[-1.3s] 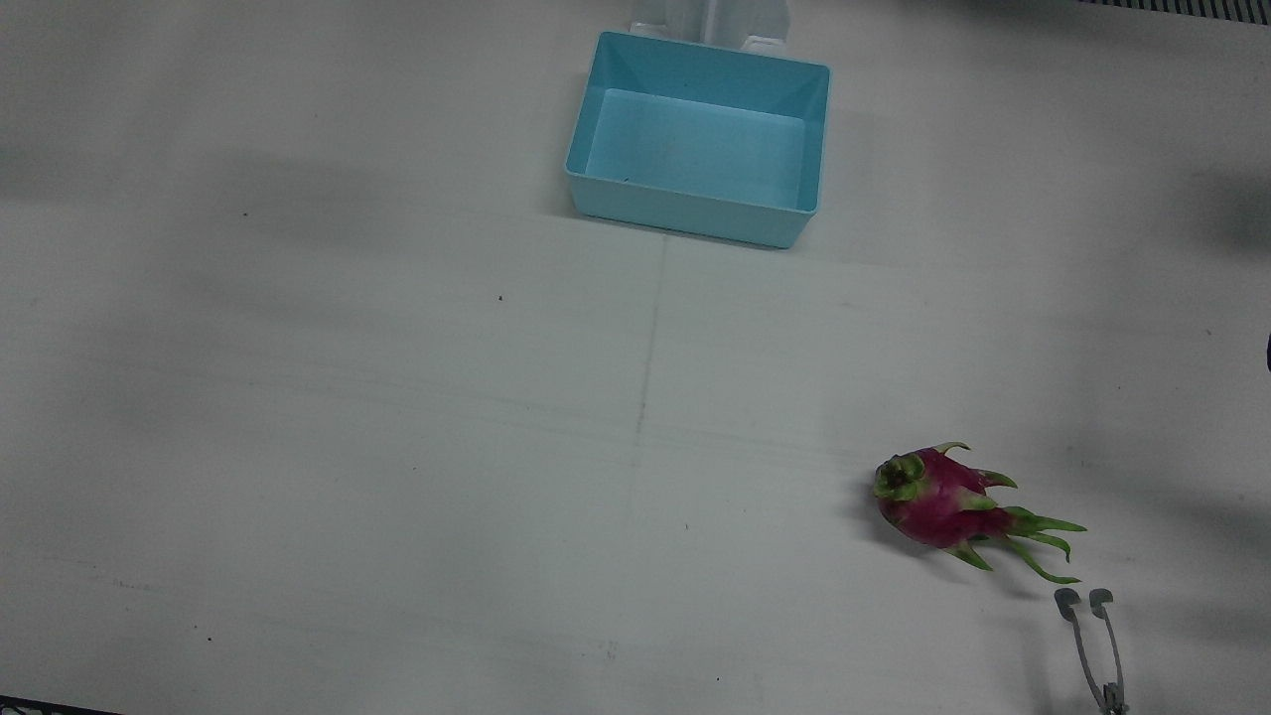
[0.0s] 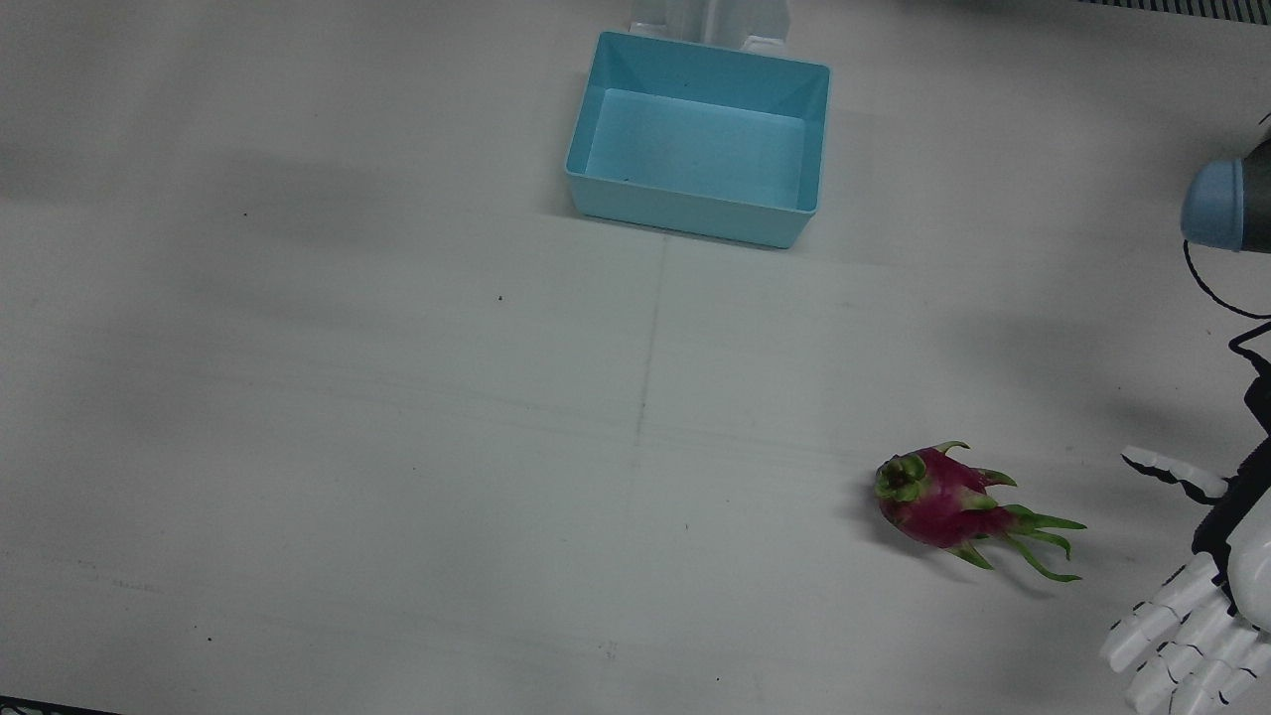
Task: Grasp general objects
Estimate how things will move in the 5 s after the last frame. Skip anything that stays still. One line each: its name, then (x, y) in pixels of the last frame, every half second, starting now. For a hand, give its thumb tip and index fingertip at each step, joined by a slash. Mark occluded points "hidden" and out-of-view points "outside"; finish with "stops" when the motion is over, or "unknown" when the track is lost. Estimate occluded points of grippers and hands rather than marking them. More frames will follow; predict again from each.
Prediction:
pink dragon fruit: (947, 503) (947, 503) (947, 503) (947, 503) (947, 502) (943, 500) (930, 479) (889, 395) (848, 311) (810, 226) (777, 146)
white five-fingered robot hand: (1126, 455)/(1104, 653) (1053, 450)/(995, 586) (980, 445)/(886, 518) (966, 452)/(860, 532) (957, 459)/(842, 549) (953, 458)/(864, 554) (939, 438)/(871, 536) (893, 356)/(825, 443) (846, 274)/(779, 349) (807, 191)/(739, 257) (775, 112)/(706, 174)

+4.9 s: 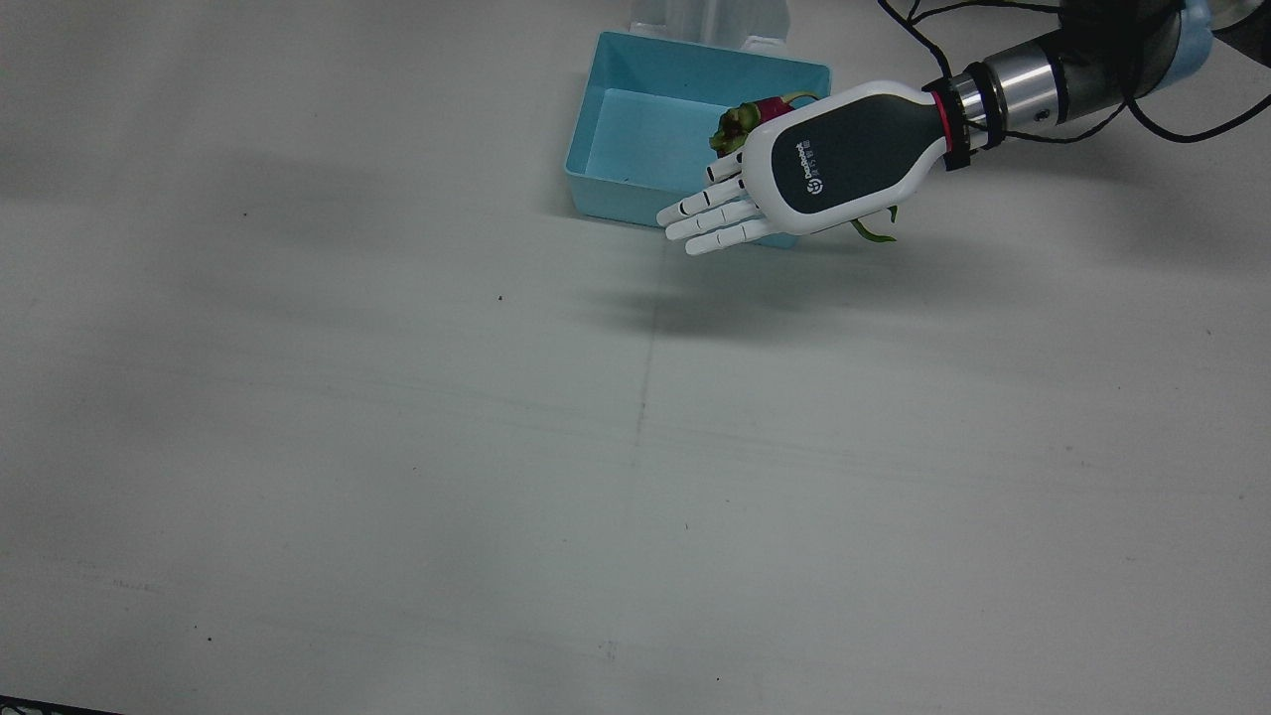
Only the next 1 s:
pink dragon fruit: (778, 149) (763, 128) (744, 134)
white five-fingered robot hand: (776, 115)/(707, 177) (770, 89)/(699, 158) (789, 54)/(675, 152)

